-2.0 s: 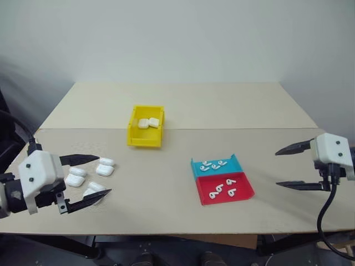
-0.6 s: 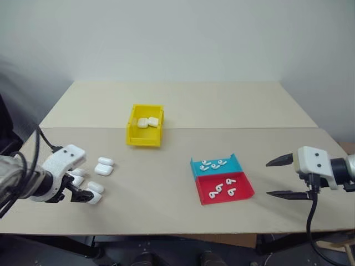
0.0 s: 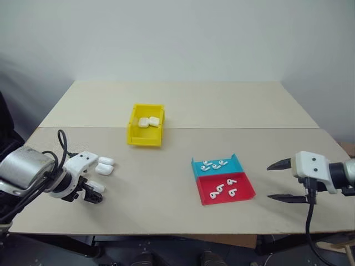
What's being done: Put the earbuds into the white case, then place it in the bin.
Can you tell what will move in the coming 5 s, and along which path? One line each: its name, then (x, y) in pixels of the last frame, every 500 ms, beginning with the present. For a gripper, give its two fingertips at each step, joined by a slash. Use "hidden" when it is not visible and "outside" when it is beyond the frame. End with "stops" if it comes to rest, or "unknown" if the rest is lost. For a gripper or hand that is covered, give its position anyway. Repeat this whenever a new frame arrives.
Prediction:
white earbud charging case: (94, 193) (94, 193) (94, 193) (107, 166) (159, 171) (159, 174) (159, 177) stops
left gripper: (86, 183)/(102, 199) (88, 185)/(106, 198) (88, 188)/(103, 197) (101, 161)/(118, 176) (161, 161)/(171, 181) (162, 163)/(171, 184) (162, 165)/(172, 187) (161, 164)/(171, 186) (161, 166)/(171, 187) stops
right gripper: (266, 169)/(267, 196) (267, 172)/(267, 199) (267, 168)/(267, 196) (271, 160)/(271, 187) (249, 166)/(263, 192) (238, 173)/(252, 194) (229, 180)/(242, 197) (229, 184)/(238, 196) (228, 187)/(235, 196) stops

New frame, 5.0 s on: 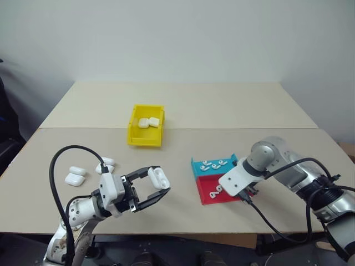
white earbud charging case: (159, 178) (163, 174) (167, 170) (179, 160) (184, 158) (185, 158) (183, 159) (181, 160) (169, 167) (164, 175) (161, 180)
white earbud: hidden hidden (232, 163) (238, 126) (205, 134) (189, 146) (185, 148) (182, 152) (170, 160) (164, 168) (161, 173)
left gripper: (160, 167)/(170, 188) (165, 162)/(175, 185) (170, 157)/(180, 181) (185, 145)/(194, 175) (191, 144)/(197, 176) (191, 144)/(198, 176) (189, 145)/(196, 176) (186, 146)/(193, 176) (173, 156)/(181, 180) (167, 164)/(175, 186) (163, 169)/(172, 191)
right gripper: (229, 190)/(233, 194) (229, 177)/(232, 183) (229, 165)/(231, 172) (233, 122)/(234, 133) (199, 129)/(201, 141) (182, 141)/(186, 154) (183, 139)/(187, 154) (185, 138)/(188, 155) (200, 131)/(204, 146) (210, 148)/(216, 158) (217, 159)/(223, 166)

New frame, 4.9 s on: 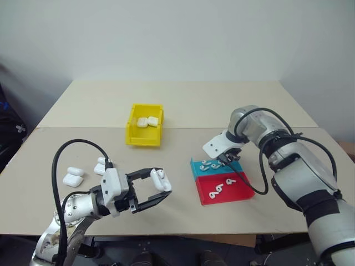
white earbud charging case: (161, 180) (161, 180) (162, 180) (162, 180) (166, 172) (175, 159) (185, 148) (187, 145) stops
white earbud: (161, 173) (161, 173) (162, 173) (162, 173) (166, 165) (176, 152) (186, 140) stops
white earbud: (222, 163) (222, 163) (222, 163) hidden (219, 141) (216, 136) (210, 134) (202, 142) (197, 147) (192, 151) (193, 149)
left gripper: (163, 169)/(172, 191) (164, 169)/(172, 191) (164, 169)/(173, 191) (164, 169)/(174, 191) (168, 160)/(177, 183) (179, 146)/(187, 172) (190, 134)/(198, 162) (192, 132)/(200, 160) (192, 133)/(200, 160) (191, 132)/(199, 160) (191, 133)/(199, 157)
right gripper: (216, 159)/(223, 166) (217, 160)/(223, 166) (217, 160)/(221, 166) (217, 160)/(220, 165) (217, 143)/(219, 149) (214, 132)/(214, 140) (209, 129)/(207, 140) (200, 136)/(199, 149) (196, 140)/(196, 157) (195, 142)/(197, 162) (198, 125)/(200, 132)

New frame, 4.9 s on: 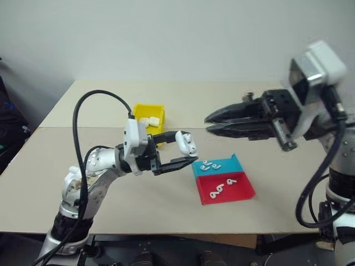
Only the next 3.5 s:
white earbud charging case: (186, 144) (194, 144) (194, 147) (192, 139) (152, 89) (150, 129) stops
white earbud: (192, 149) (200, 149) hidden hidden hidden hidden hidden hidden
left gripper: (190, 133)/(198, 157) (195, 131)/(205, 155) (195, 135)/(202, 159) (190, 127)/(201, 151) (144, 86)/(161, 92) (142, 125)/(157, 129) (139, 114)/(169, 118) (129, 144)/(142, 166)
right gripper: (204, 120)/(206, 129) (175, 144)/(176, 146) (182, 142)/(183, 146) (205, 103)/(206, 106) (218, 131)/(219, 133) (222, 134)/(223, 136) (222, 139)/(223, 140) (257, 167)/(257, 169)

